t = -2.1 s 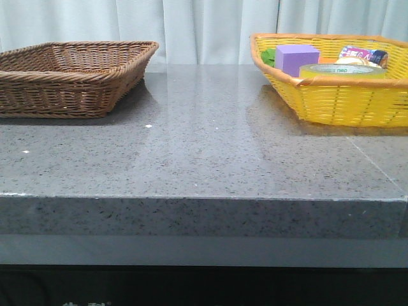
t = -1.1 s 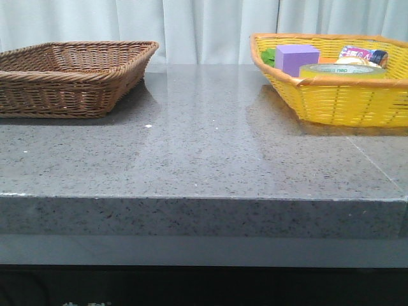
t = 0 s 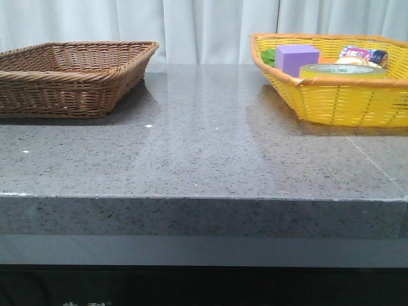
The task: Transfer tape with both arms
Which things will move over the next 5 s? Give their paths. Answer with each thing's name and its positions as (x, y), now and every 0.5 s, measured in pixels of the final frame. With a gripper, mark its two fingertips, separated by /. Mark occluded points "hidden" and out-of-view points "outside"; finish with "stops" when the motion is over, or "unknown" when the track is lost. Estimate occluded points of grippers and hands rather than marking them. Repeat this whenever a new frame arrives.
yellow tape roll: (343, 90) (343, 90) (343, 90) (343, 90) (343, 90) (343, 90) (343, 90) (348, 56) (331, 19) (230, 1) (193, 78)
robot's right gripper: outside outside outside outside outside (369, 37)/(406, 42) (350, 77)/(375, 80) (357, 80)/(371, 81) outside outside (209, 65)/(221, 62)

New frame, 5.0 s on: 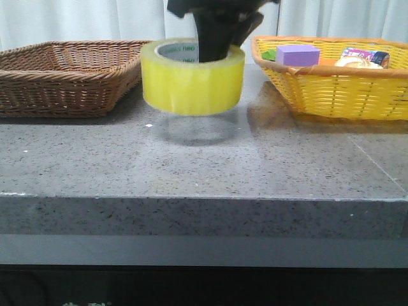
yellow tape roll: (193, 77) (194, 108) (194, 113) stops
robot's left gripper: outside outside outside outside outside outside outside outside outside (183, 41)/(208, 51) (197, 93)/(221, 106)
robot's right gripper: (210, 64)/(222, 61) (210, 95)/(221, 90) (200, 37)/(221, 34) outside outside outside stops

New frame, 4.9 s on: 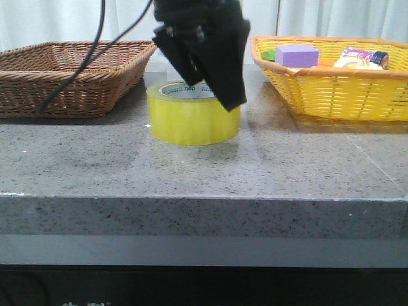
yellow tape roll: (194, 113) (194, 113) (193, 103) (203, 55) hidden (56, 0) (49, 42) (55, 75) stops
robot's left gripper: (197, 83)/(221, 95) (198, 117)/(219, 130) (203, 122)/(211, 127) (218, 74)/(226, 77) outside outside (70, 42)/(81, 43) (72, 68)/(88, 69) (66, 51)/(92, 54) outside outside

